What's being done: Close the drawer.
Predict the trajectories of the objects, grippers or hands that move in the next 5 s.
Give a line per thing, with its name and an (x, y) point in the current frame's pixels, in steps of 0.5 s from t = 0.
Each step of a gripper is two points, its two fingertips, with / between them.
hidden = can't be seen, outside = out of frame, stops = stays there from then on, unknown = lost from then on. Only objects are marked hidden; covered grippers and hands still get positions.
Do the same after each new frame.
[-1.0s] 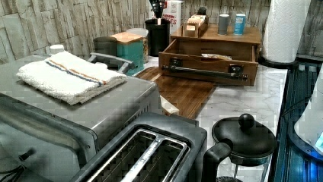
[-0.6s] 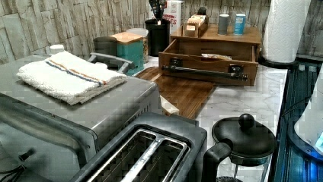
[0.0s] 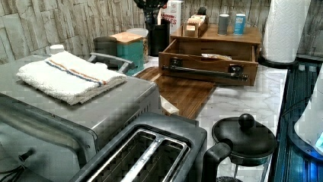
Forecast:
wooden drawer with metal handle: (209, 61) (209, 61) (209, 61) (209, 61) (209, 61) (209, 61) (211, 57) (213, 52) stops
black robot gripper: (149, 35)/(152, 34) (153, 57)/(155, 56) (169, 74)/(171, 73) (185, 92)/(186, 90) (192, 89)/(194, 87) (198, 84)/(200, 82) (202, 77)/(204, 75) (205, 67)/(206, 65) (206, 61)/(208, 60) stops

